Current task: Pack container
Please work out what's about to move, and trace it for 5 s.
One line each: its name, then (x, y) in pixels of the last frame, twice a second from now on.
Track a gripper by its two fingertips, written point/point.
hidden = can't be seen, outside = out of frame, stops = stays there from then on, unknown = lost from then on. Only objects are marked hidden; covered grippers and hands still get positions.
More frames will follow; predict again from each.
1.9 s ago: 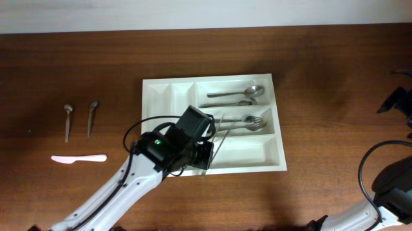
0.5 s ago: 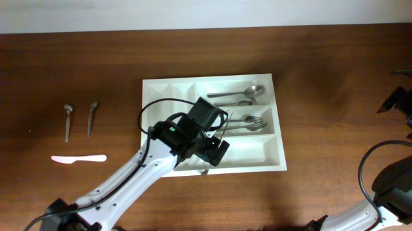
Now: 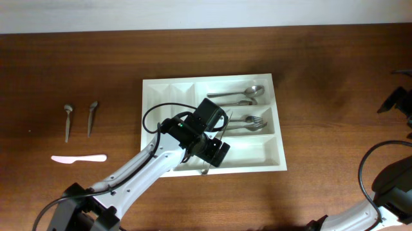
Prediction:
metal tongs: (216, 142) (216, 142) (216, 142) (216, 142) (215, 141) (215, 140) (216, 140) (219, 141) (221, 144) (225, 155) (227, 152)
robot's left gripper: (196, 138)/(222, 153) (200, 148)/(225, 164) (199, 149)/(225, 165) (202, 147)/(227, 162) (209, 147)/(220, 153) (210, 147)/(216, 150) (211, 148)/(212, 149) (210, 149)/(211, 151) (217, 148)/(218, 150) (217, 157)/(217, 159) (220, 153)/(220, 156)

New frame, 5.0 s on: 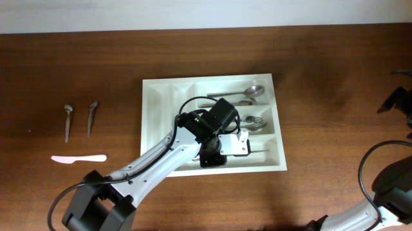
robot's left gripper: (220, 153)/(220, 156) (220, 145)/(221, 165) (218, 114)/(228, 144) (166, 90)/(199, 99) (103, 126)/(128, 102) (87, 157)/(100, 128) (79, 178)/(84, 148) (77, 178)/(83, 148) (82, 181)/(86, 151) (82, 179)/(86, 150) (78, 182)/(78, 153)

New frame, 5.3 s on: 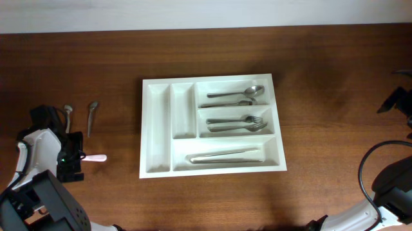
pink plastic knife: (79, 158) (79, 158) (79, 158) (79, 158) (79, 158) (79, 158) (79, 158) (79, 158) (77, 157) (75, 155) (70, 119)
robot's left gripper: (77, 179)/(77, 150) (73, 174)/(73, 144) (79, 180)/(80, 153) (79, 178)/(80, 151) (77, 173)/(81, 144) (79, 174)/(83, 146) (81, 174)/(84, 145) (83, 164)/(84, 155) (83, 161)/(83, 158) (82, 159)/(82, 157) (74, 124)/(76, 121)

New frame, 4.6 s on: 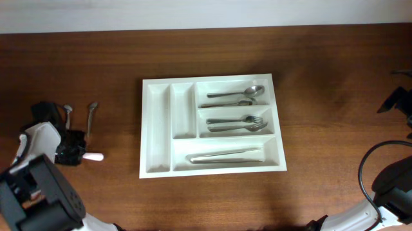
pink plastic knife: (74, 155) (70, 110) (150, 82) (174, 93) (179, 100) (182, 104) (182, 114) stops
robot's left gripper: (79, 156)/(80, 154) (86, 109)/(88, 106) (162, 85)/(164, 84) (175, 101)/(178, 100) (180, 105)/(183, 105) (180, 108)/(184, 108) (171, 109)/(194, 108) (124, 85)/(157, 79) (92, 94)/(127, 92) (66, 112)/(98, 102) (73, 105)/(103, 99)

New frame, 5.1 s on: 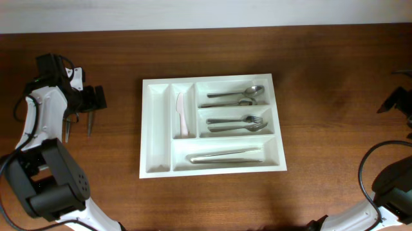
robot's left gripper: (75, 108)/(105, 102) (80, 114)/(108, 107) (83, 118)/(111, 112) (81, 125)/(110, 120) (79, 122)/(108, 119) (79, 122)/(108, 120) (82, 122)/(110, 120) (82, 122)/(110, 119) (81, 120)/(109, 117) (91, 116)/(99, 115) (94, 115)/(95, 115)

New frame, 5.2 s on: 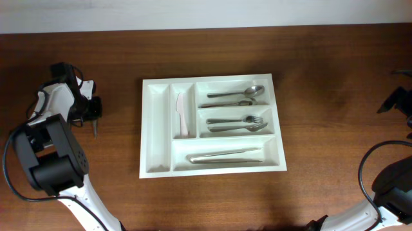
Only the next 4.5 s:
small metal spoon: (94, 118) (100, 110) (124, 106) (149, 116) (159, 122) stops
robot's left gripper: (94, 117)/(95, 117) (95, 102)/(96, 102) (139, 102)/(140, 102) (155, 104)/(158, 104) (151, 102)/(162, 102) (83, 106)/(112, 105) (47, 107)/(79, 104) (48, 114)/(78, 110) (51, 116)/(81, 112) (53, 117)/(82, 114)

